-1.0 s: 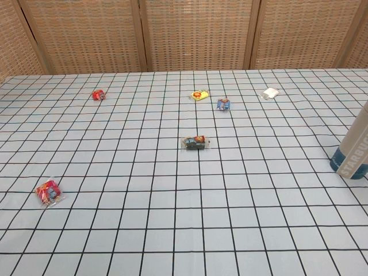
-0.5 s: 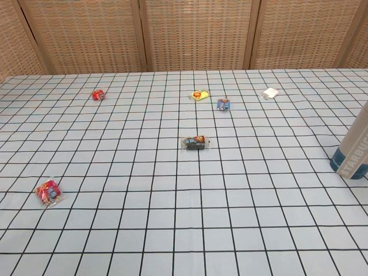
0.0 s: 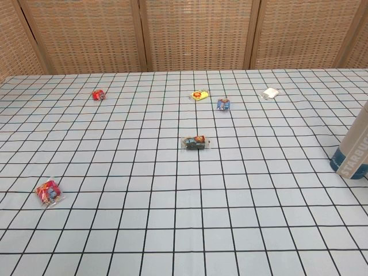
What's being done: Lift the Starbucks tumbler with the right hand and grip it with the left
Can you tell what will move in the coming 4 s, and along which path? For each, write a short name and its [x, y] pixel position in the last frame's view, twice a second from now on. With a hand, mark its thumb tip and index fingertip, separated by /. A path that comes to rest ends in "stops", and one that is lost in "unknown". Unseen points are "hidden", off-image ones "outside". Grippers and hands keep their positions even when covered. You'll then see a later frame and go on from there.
Starbucks tumbler: [366, 132] [365, 132] [356, 123] [312, 103] [233, 81] [186, 71] [174, 69] [178, 67] [181, 67]
left robot hand: outside outside outside outside [134, 102]/[146, 43] [165, 104]/[170, 53] [195, 98]/[190, 61] [202, 91]/[196, 63] [206, 90]/[198, 64]
right robot hand: outside [367, 108]/[361, 89] [367, 112]/[353, 95] [333, 94]/[308, 69] [246, 72]/[223, 39] [195, 62]/[175, 26] [183, 60]/[166, 22] [197, 48]/[180, 11] [212, 36]/[194, 0]

